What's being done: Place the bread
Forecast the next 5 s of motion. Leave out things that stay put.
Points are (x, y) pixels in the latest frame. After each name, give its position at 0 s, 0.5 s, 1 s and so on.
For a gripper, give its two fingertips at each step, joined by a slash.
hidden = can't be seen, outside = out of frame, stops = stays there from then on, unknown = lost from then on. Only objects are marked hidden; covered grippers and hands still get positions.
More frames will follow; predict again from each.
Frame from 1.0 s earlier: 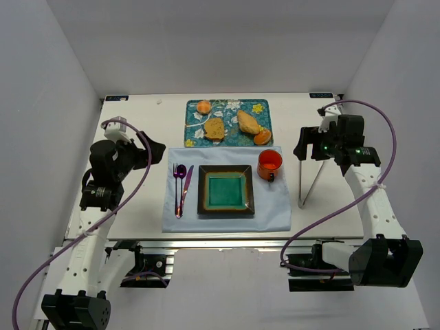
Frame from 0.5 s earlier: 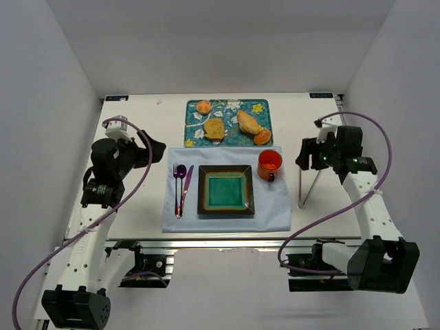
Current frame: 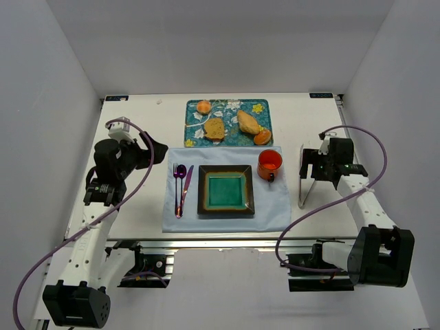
metal tongs: (309, 175) (309, 175) (310, 175) (310, 175) (311, 156) (300, 131) (278, 125) (260, 129) (259, 131) (264, 130) (263, 131)
robot's right gripper: (301, 172)/(322, 174) (299, 186)/(319, 192) (300, 181)/(319, 187) (306, 181)/(314, 184) (310, 164)/(313, 164) (301, 137)/(310, 136) (270, 134)/(277, 130) (261, 135)/(270, 129) (262, 137)/(270, 131) (266, 137)/(272, 131) (265, 138)/(273, 132)

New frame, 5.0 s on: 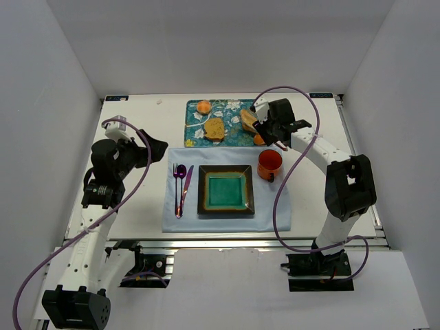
metal tongs: (263, 131) (264, 133) (264, 136) (263, 129) (253, 127) (251, 182) (252, 185) (248, 178) (242, 134) (300, 139) (309, 166)
oblong golden bread: (250, 121) (250, 122) (249, 122) (251, 120) (230, 116) (221, 177) stops
robot's right gripper: (265, 138)/(273, 132) (265, 143)/(274, 136) (267, 144)/(274, 137) (267, 136)/(271, 133) (258, 131)/(261, 127) (256, 188)/(258, 183) (256, 194)/(260, 182) (253, 188)/(257, 177) (241, 143)/(245, 139) (303, 150)/(308, 149) (304, 174)/(318, 174)

